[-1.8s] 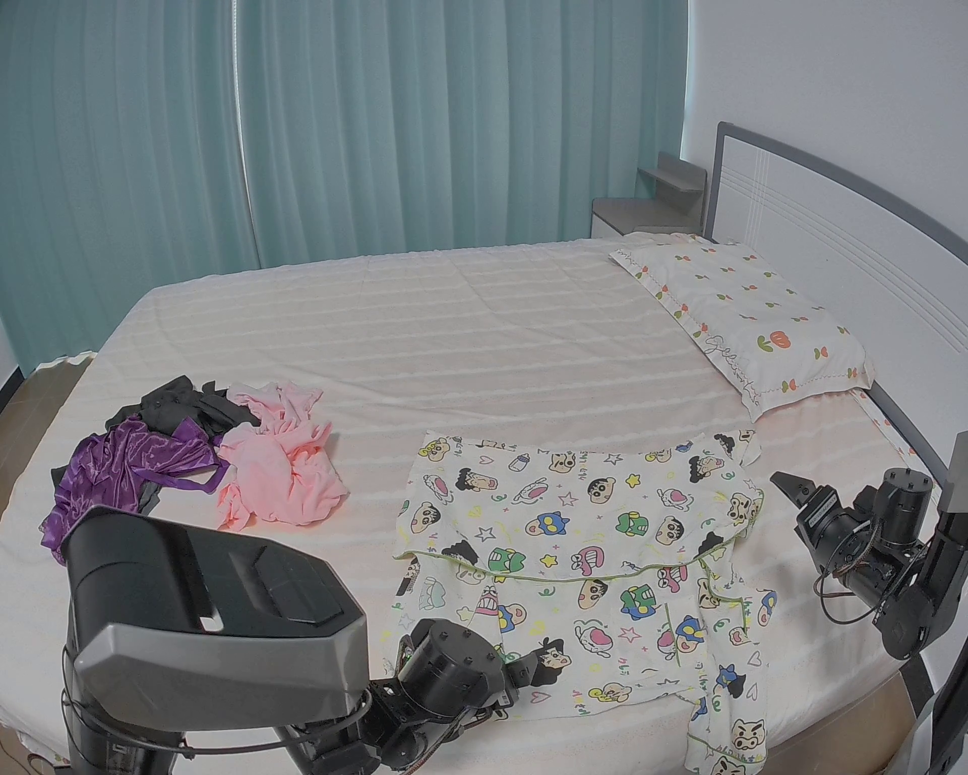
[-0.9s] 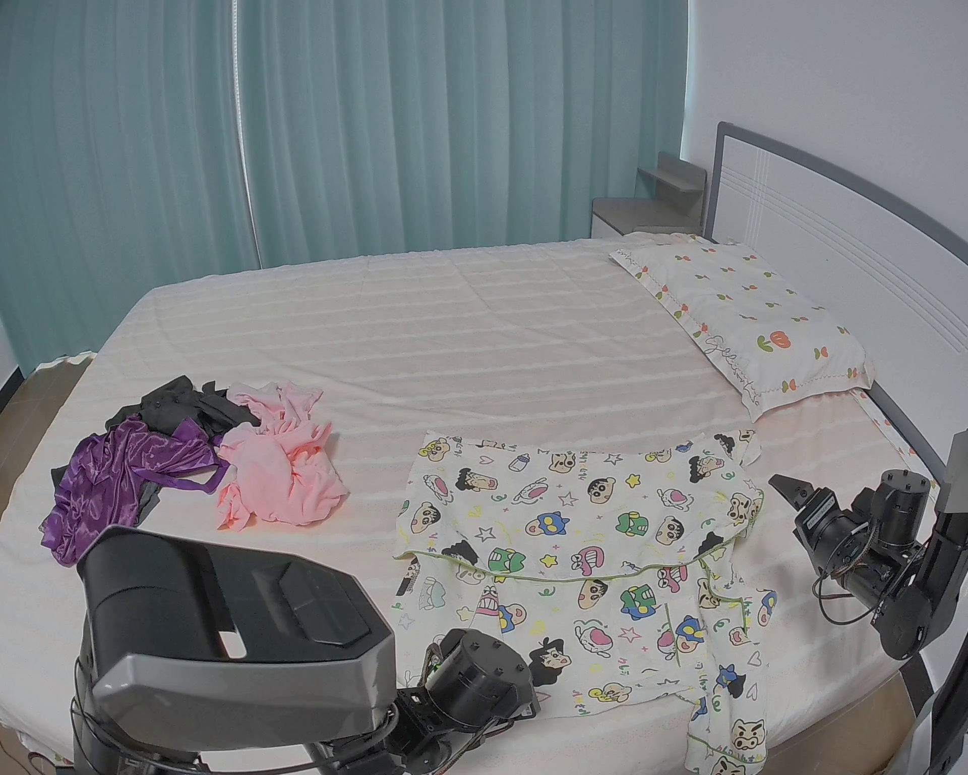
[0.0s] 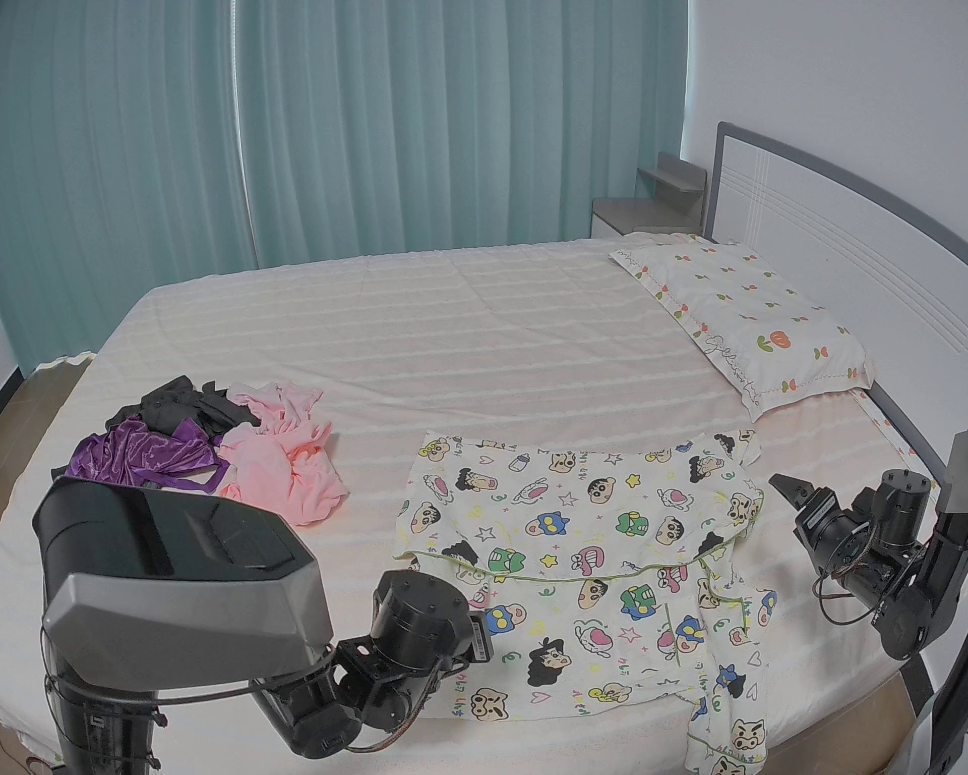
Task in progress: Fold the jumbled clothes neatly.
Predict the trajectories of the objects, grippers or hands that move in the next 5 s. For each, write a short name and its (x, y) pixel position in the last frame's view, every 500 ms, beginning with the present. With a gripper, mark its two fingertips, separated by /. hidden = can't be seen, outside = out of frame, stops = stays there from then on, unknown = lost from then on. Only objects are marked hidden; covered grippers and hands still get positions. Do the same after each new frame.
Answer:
cartoon-print pajama shirt: (581, 580) (581, 580) (580, 578) (578, 577) (578, 575) (577, 564) (571, 530) (567, 510) stops
robot's left gripper: (455, 598)/(459, 598) (406, 557)/(409, 557) (387, 557)/(390, 558) (363, 544)/(405, 546) (334, 583)/(393, 567) (362, 638)/(419, 616) (366, 628)/(425, 609) (381, 600)/(442, 578) (408, 573)/(420, 569) (396, 574)/(399, 573) (386, 581)/(389, 579)
robot's right gripper: (775, 479)/(797, 529) (775, 479)/(798, 528) (775, 479)/(798, 528) (775, 479)/(798, 528) (770, 494)/(798, 538) (756, 539)/(790, 575) (749, 548)/(786, 580) (748, 553)/(786, 583) (738, 621)/(787, 637) (727, 669)/(781, 662) (711, 688)/(766, 678)

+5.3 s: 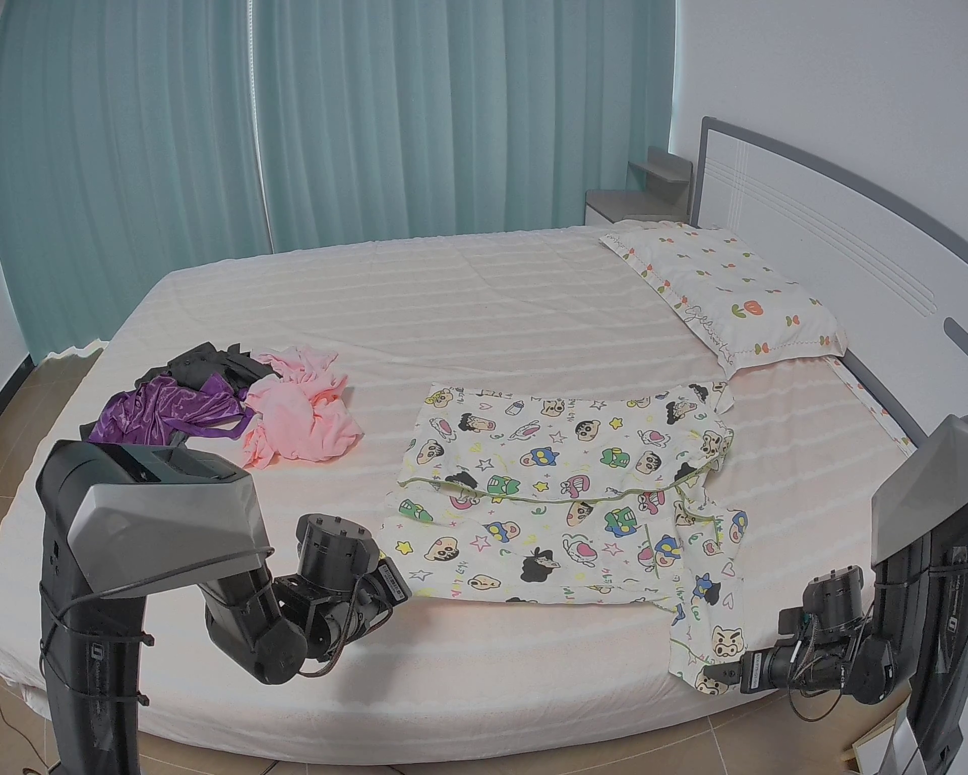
cartoon-print pajama shirt: (564, 507) (563, 511) (561, 514) (558, 527) (556, 544) (555, 556) (553, 559) (551, 559) (551, 559) (543, 559) (503, 559)
robot's left gripper: (384, 580)/(387, 579) (381, 586)/(384, 585) (371, 601)/(374, 600) (364, 629)/(367, 629) (359, 666)/(362, 666) (360, 700)/(363, 701) (348, 700)/(392, 703) (343, 665)/(414, 648) (347, 603)/(392, 560) (349, 618)/(392, 572) (352, 618)/(396, 572)
robot's right gripper: (709, 667)/(763, 658) (740, 668)/(742, 668) (757, 664)/(760, 663) (780, 653)/(782, 653) (791, 659)/(793, 659) (792, 671)/(794, 670) (773, 702)/(811, 682) (776, 643)/(824, 635) (767, 481)/(800, 519) (749, 496)/(782, 533) (748, 488)/(781, 525)

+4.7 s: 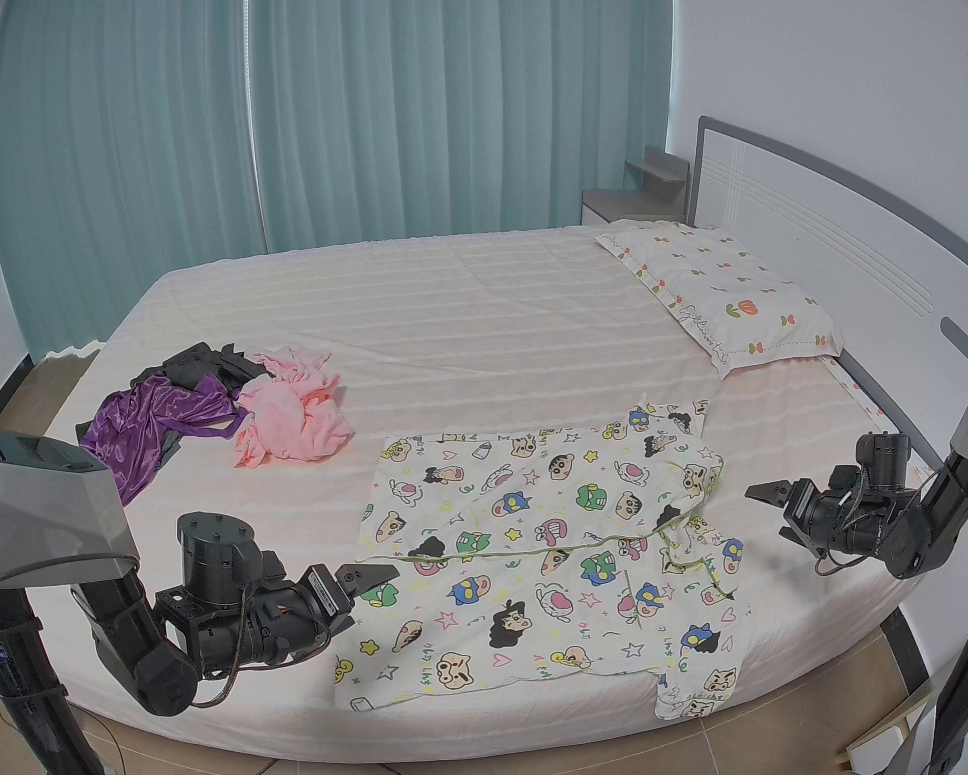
cartoon-print pajama shirt: (538, 559) (479, 560) (477, 584) (475, 604) stops
robot's right gripper: (749, 492)/(782, 529) (738, 485)/(774, 520) (694, 496)/(735, 526) (664, 509)/(711, 535) (652, 510)/(695, 533) (671, 523)/(673, 524) (659, 511)/(696, 530) (667, 510)/(673, 513) (663, 503)/(666, 504) (638, 471)/(640, 472) (605, 471)/(608, 472)

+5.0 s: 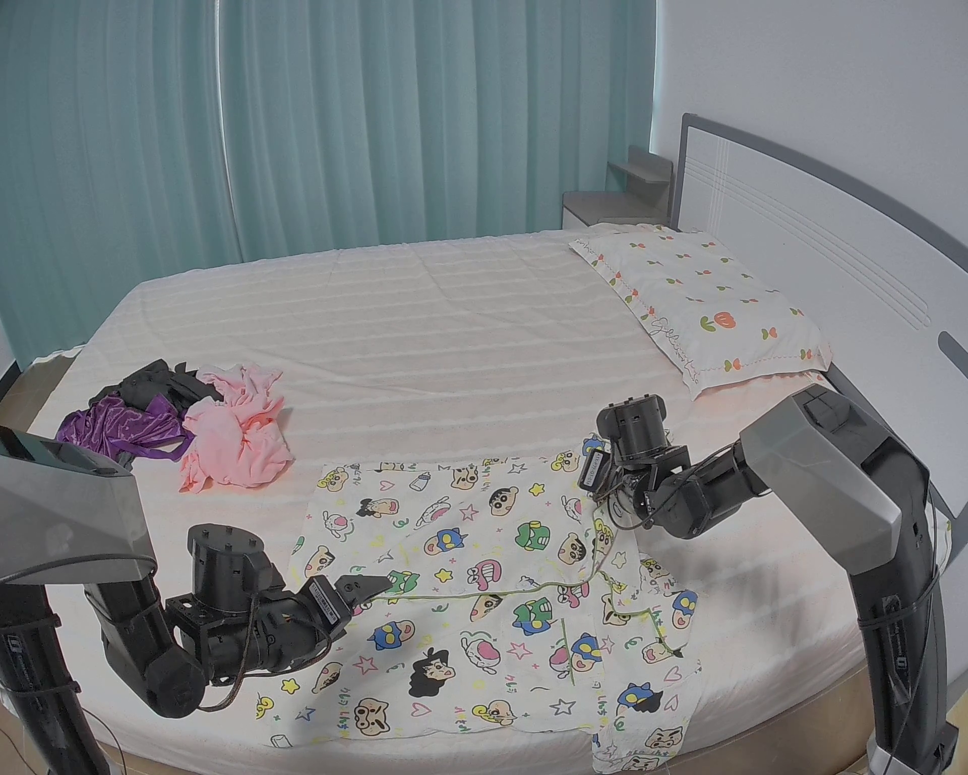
cartoon-print pajama shirt: (473, 602) (473, 602) (473, 602) (473, 602) (473, 602) (473, 602) (474, 602) (475, 602) (478, 602) (486, 601) (495, 599)
robot's right gripper: (605, 471)/(608, 472) (557, 481)/(613, 499) (588, 447)/(643, 483) (651, 493)/(707, 519) (656, 535)/(717, 540) (604, 549)/(669, 542) (605, 562)/(645, 556) (628, 551)/(632, 550) (665, 531)/(669, 530) (701, 517)/(704, 518) (734, 517)/(736, 517)

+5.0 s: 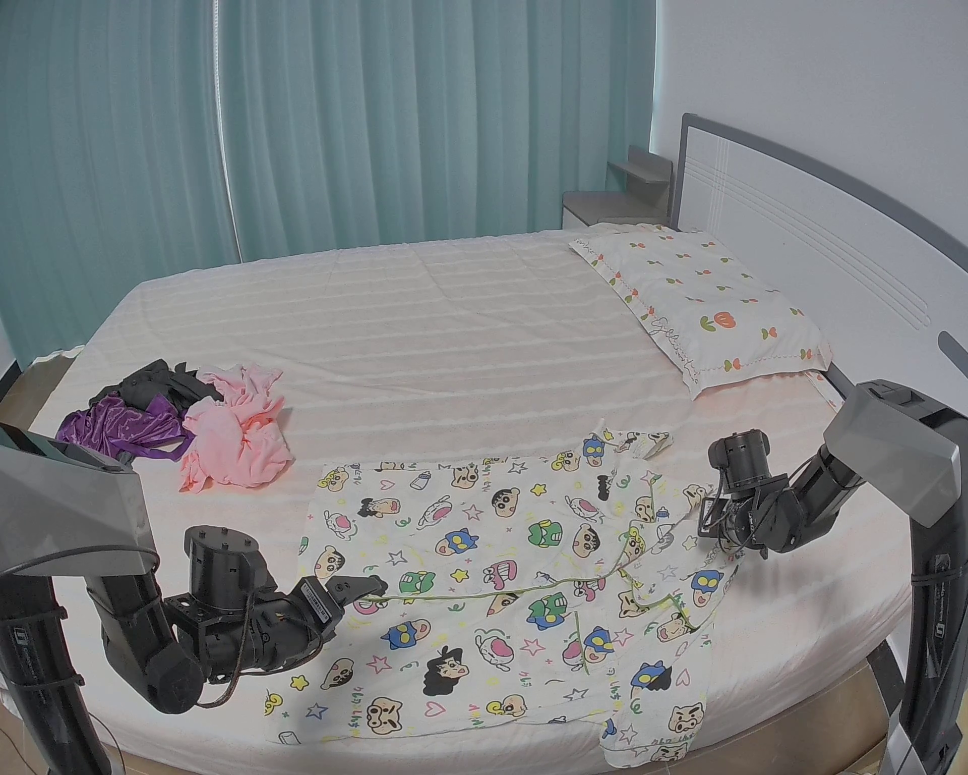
cartoon-print pajama shirt: (495, 599) (502, 599) (509, 598) (512, 586) (511, 555) (510, 530) stops
robot's left gripper: (333, 631)/(375, 586) (333, 632)/(376, 586) (335, 631)/(378, 585) (340, 632)/(384, 588) (332, 637)/(382, 601) (298, 659)/(359, 642) (291, 651)/(353, 634) (322, 639)/(332, 636) (316, 594)/(318, 593) (310, 568)/(312, 567) (310, 568)/(312, 566)
robot's right gripper: (734, 517)/(736, 517) (748, 524)/(751, 525) (719, 500)/(771, 522) (732, 539)/(783, 565) (691, 592)/(745, 608) (679, 618)/(732, 629) (676, 639)/(730, 647) (671, 633)/(725, 641) (656, 639)/(710, 644) (642, 623)/(696, 629) (668, 619)/(671, 619)

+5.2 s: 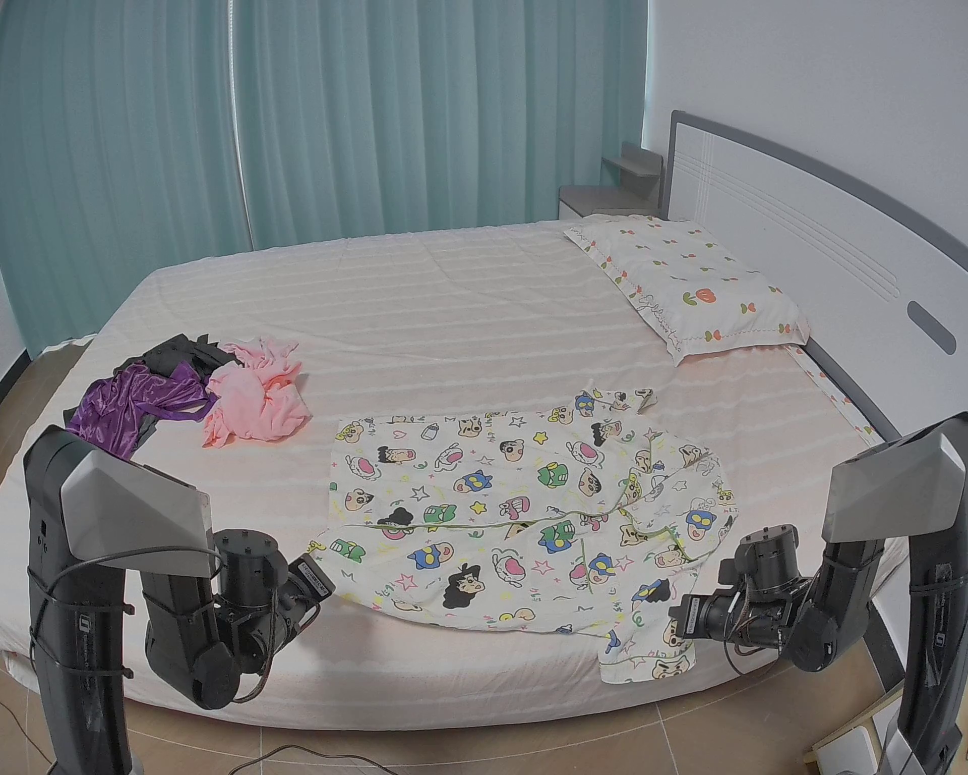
cartoon-print pajama shirt: (516, 524) (522, 509) (522, 508) (522, 507) (522, 507) (522, 507) (523, 507) (525, 519) (526, 528) (527, 536) (528, 543)
robot's left gripper: (310, 567)/(312, 566) (305, 552)/(307, 551) (310, 554)/(312, 553) (311, 559)/(313, 557) (312, 557)/(314, 556) (312, 557)/(314, 555) (312, 558)/(314, 556) (312, 576)/(314, 574) (309, 618)/(312, 617) (309, 645)/(311, 644) (306, 668)/(309, 667)
robot's right gripper: (674, 606)/(677, 606) (698, 533)/(700, 533) (695, 539)/(701, 541) (694, 543)/(736, 556) (700, 575)/(739, 568) (668, 585)/(708, 573) (692, 595)/(694, 595) (710, 628)/(712, 628) (727, 636)/(729, 635) (739, 664)/(741, 663) (747, 680)/(749, 679)

